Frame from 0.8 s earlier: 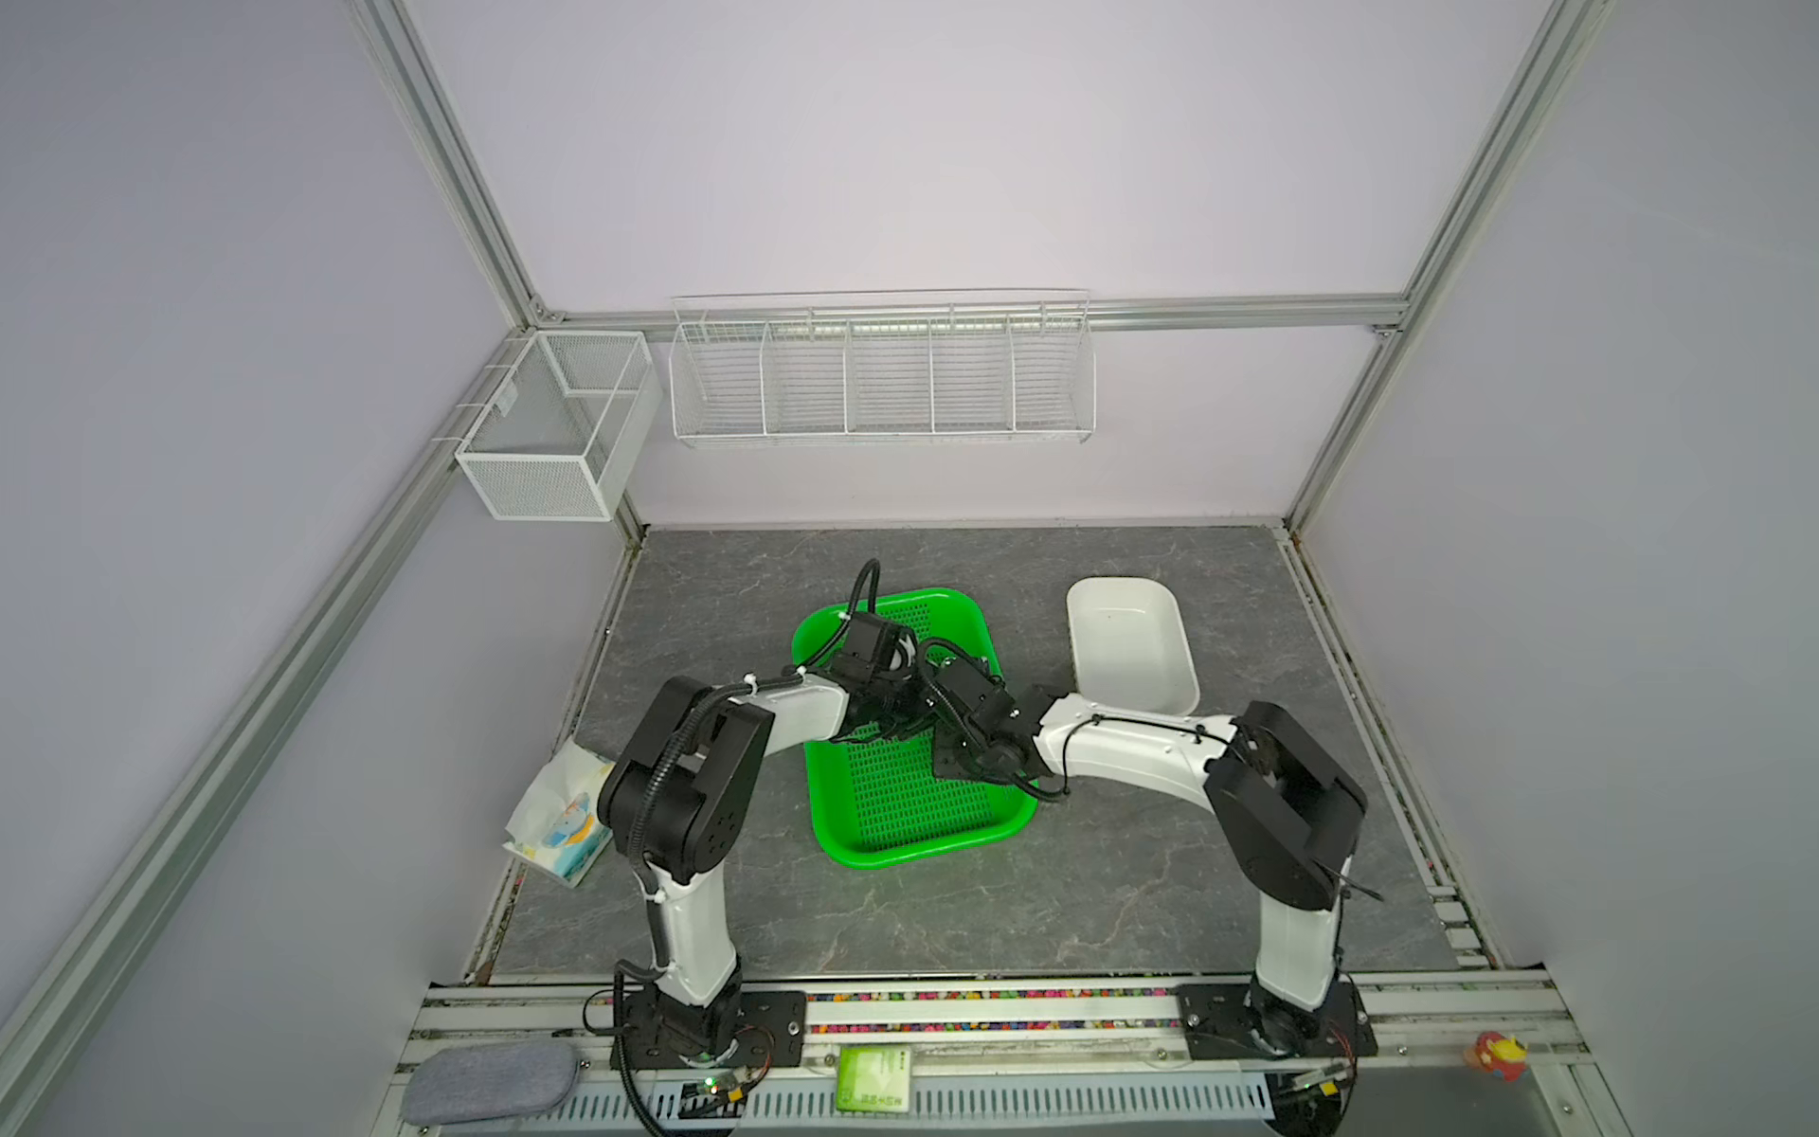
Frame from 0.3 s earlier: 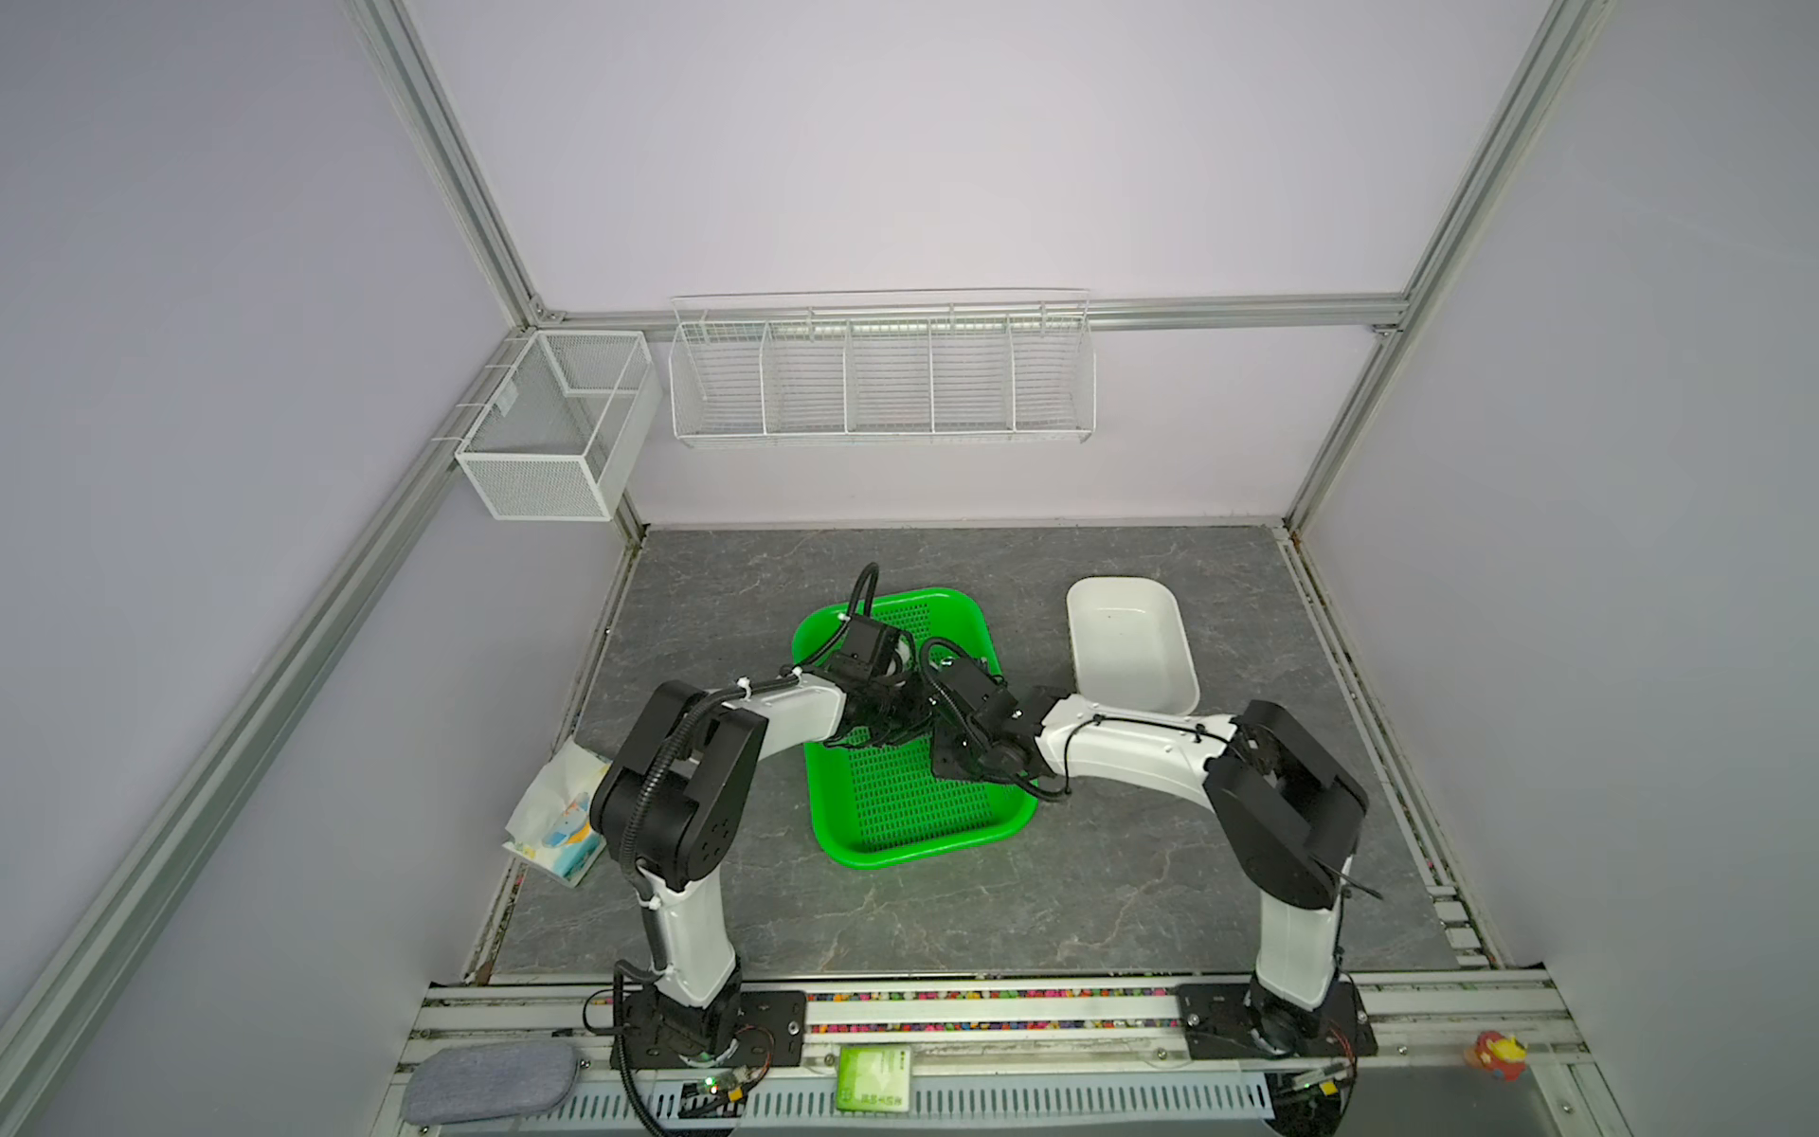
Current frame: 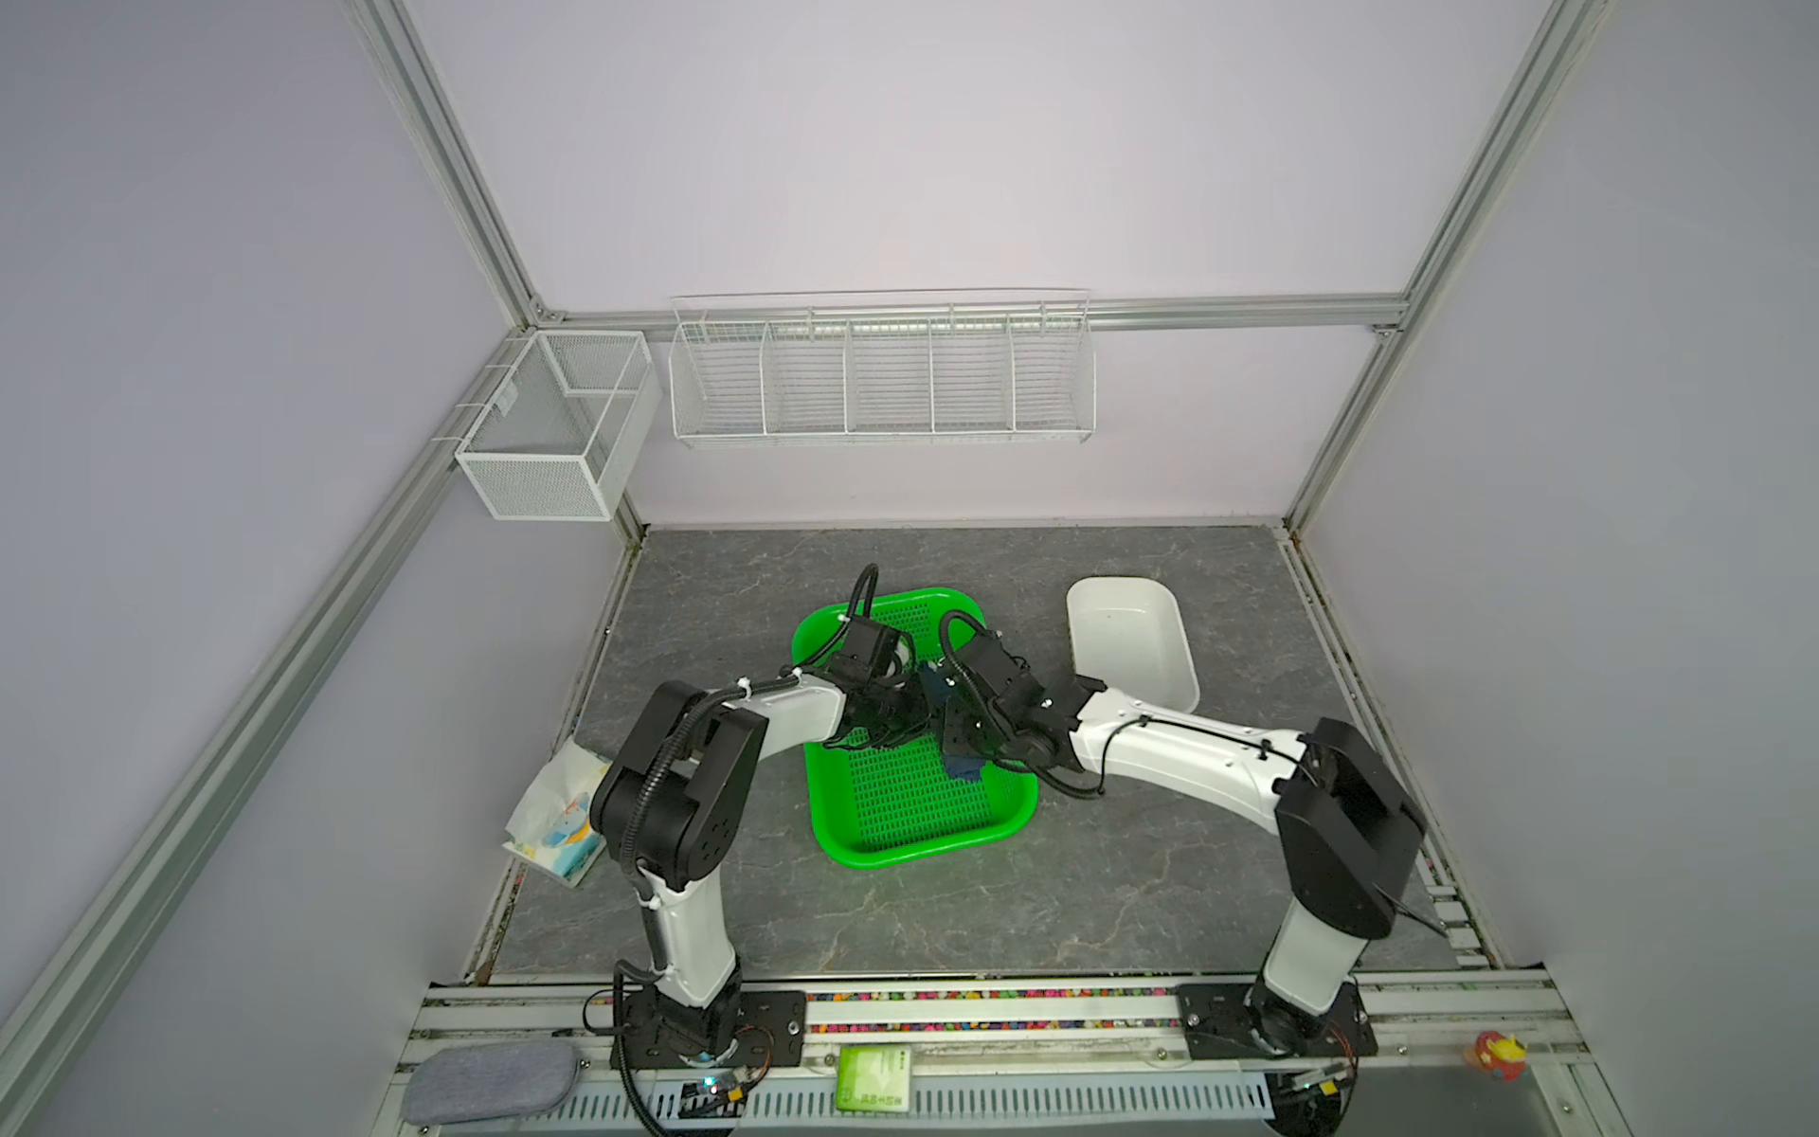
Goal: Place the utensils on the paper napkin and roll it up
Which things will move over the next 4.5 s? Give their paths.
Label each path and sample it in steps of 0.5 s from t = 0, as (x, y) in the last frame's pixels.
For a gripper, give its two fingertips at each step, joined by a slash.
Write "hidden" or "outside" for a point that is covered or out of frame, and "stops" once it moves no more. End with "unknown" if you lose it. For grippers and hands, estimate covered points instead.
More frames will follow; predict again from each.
robot's left gripper: (937, 725)/(947, 719) (936, 726)/(947, 721) (933, 727)/(948, 719) (928, 729)/(949, 718) (865, 673)/(907, 662) (631, 718)/(707, 675) (644, 709)/(717, 680) (667, 691)/(739, 668) stops
robot's right gripper: (948, 731)/(958, 732) (959, 760)/(961, 760) (951, 752)/(958, 752) (1028, 723)/(1045, 727) (1136, 675)/(1197, 692) (1246, 723)/(1331, 743) (1189, 702)/(1264, 707) (1176, 685)/(1249, 686) (1206, 662)/(1271, 670) (1204, 668)/(1268, 677)

